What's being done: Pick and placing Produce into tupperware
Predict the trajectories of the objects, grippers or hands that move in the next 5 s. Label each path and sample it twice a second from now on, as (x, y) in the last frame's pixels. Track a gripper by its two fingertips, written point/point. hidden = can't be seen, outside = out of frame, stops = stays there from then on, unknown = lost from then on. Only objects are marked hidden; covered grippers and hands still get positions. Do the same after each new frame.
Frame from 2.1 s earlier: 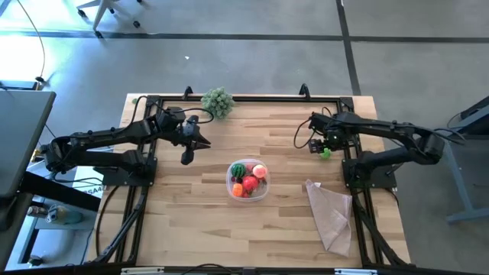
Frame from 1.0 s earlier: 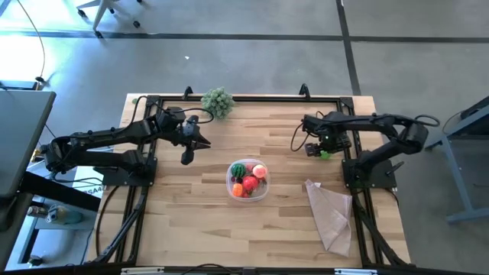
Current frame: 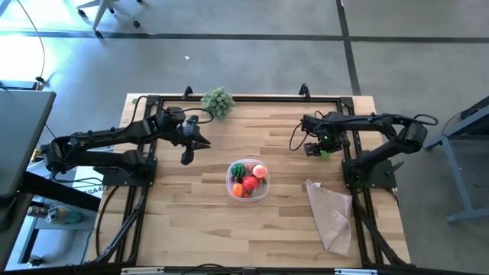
green round toy fruit: (325, 153) (321, 151) (315, 146) (303, 139) (291, 143) (278, 159) (264, 173) (261, 181) (261, 186) (261, 185) (260, 181)
robot's right gripper: (319, 155)/(329, 154) (317, 156)/(327, 153) (310, 150)/(319, 146) (295, 143)/(303, 139) (286, 146)/(290, 139) (275, 166)/(276, 155) (261, 179)/(263, 169) (259, 188)/(261, 178) (260, 194)/(261, 183) (260, 193)/(261, 182) (259, 189)/(261, 178)

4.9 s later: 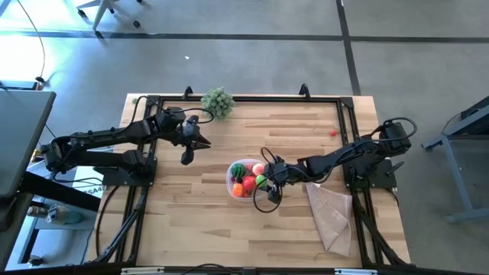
robot's right gripper: (259, 189)/(261, 178) (258, 189)/(261, 178) (258, 188)/(260, 177) (258, 187)/(260, 175) (258, 187)/(260, 175) (257, 187)/(260, 176) (257, 188)/(260, 175) (252, 184)/(255, 171) (269, 128)/(280, 120) (310, 114)/(325, 112) (323, 125)/(338, 125)

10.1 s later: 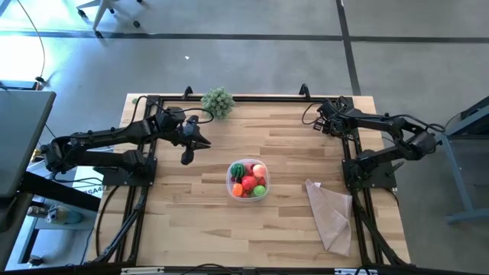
small red toy berry: hidden hidden hidden hidden (283, 108) (263, 149) (248, 169) stops
robot's right gripper: (328, 133)/(333, 135) (328, 133)/(333, 134) (328, 132)/(332, 133) (312, 122)/(316, 122) (280, 110)/(282, 108) (259, 154)/(259, 149) (246, 176)/(248, 171) (249, 171)/(251, 166) stops

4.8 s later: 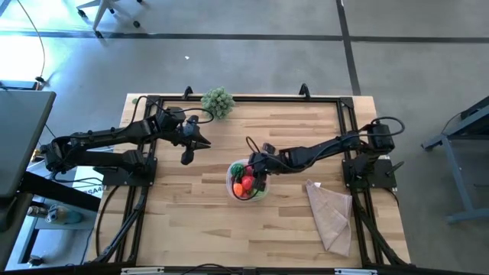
robot's right gripper: (250, 172)/(252, 165) (254, 164)/(256, 158) (290, 153)/(290, 153) (285, 169)/(285, 169) (285, 145)/(285, 145) (318, 129)/(318, 129) (336, 126)/(336, 126) (343, 128)/(343, 127) (317, 142)/(317, 142) (308, 143)/(308, 143) (308, 143)/(308, 143)

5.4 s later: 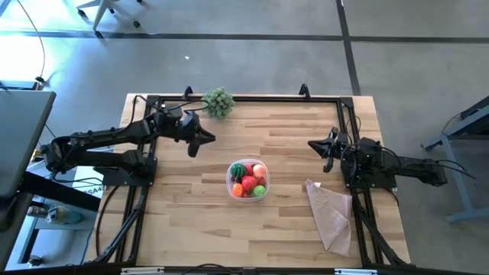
robot's left gripper: (216, 137)/(216, 139) (211, 142)/(211, 143) (206, 170)/(205, 172) (165, 149)/(164, 152) (166, 144)/(165, 146) (187, 156)/(187, 159) (193, 160)/(193, 163) stops

